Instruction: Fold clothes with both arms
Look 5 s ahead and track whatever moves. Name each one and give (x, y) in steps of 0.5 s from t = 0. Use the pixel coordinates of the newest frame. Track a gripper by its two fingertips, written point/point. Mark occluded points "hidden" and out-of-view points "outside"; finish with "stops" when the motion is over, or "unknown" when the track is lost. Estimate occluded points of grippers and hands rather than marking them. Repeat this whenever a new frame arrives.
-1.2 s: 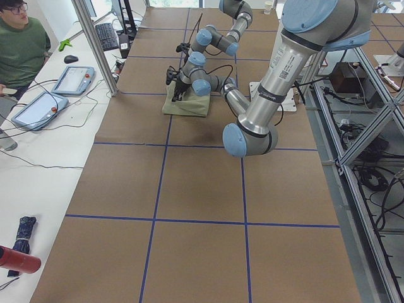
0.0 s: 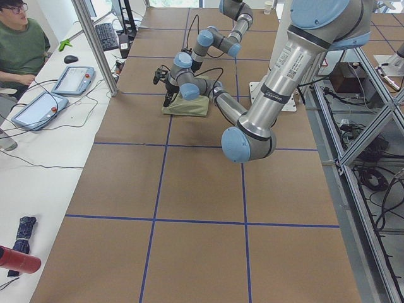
robot's left gripper: (165, 106)/(170, 94) (165, 107)/(170, 95) (165, 107)/(170, 95) (166, 106)/(170, 94) (166, 106)/(170, 94) (166, 106)/(170, 94) (166, 106)/(170, 94) (167, 104)/(171, 92) (169, 103)/(173, 91) (169, 107)/(176, 96) (159, 137)/(171, 126)
robot's right gripper: (185, 84)/(190, 77) (189, 89)/(193, 80) (178, 86)/(182, 77) (161, 73)/(166, 63) (161, 76)/(166, 67) (171, 82)/(175, 72) (178, 83)/(180, 73) (174, 76)/(174, 65) (167, 62)/(167, 52) (172, 40)/(170, 33) (183, 16)/(179, 10)

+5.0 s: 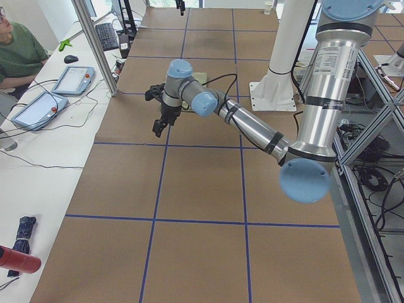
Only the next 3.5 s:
robot's left gripper: (159, 137)/(171, 126) (167, 189)/(178, 171) (179, 207)/(187, 187) (195, 214)/(202, 193) (192, 211)/(200, 190) (192, 204)/(200, 183) (193, 205)/(201, 184) (196, 208)/(204, 187)
robot's right gripper: (183, 16)/(179, 10) (203, 8)/(201, 3) (208, 7)/(206, 2) stops

